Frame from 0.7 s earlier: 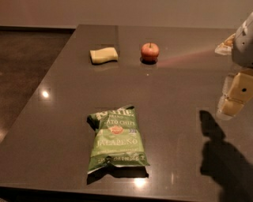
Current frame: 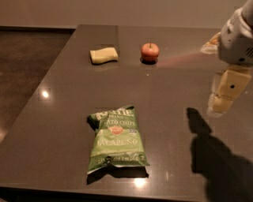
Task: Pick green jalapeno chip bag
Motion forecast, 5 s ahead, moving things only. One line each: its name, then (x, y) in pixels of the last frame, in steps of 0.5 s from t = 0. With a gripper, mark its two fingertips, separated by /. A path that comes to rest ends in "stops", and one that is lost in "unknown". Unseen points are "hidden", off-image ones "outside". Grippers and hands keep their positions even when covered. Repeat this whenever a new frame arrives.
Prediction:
green jalapeno chip bag: (117, 139) (117, 139) (117, 139) (117, 139) (117, 139) (117, 139) (117, 139) (117, 139) (117, 139) (119, 135) (125, 121)
robot gripper: (214, 115)/(202, 50) (193, 115)/(176, 53) (177, 122)/(155, 62) (165, 131)/(138, 72) (155, 138)/(125, 81) (147, 146)/(114, 89) (139, 153)/(104, 97) (132, 155)/(99, 105) (126, 149)/(106, 115) (124, 139)/(112, 117) (128, 123)/(118, 103)

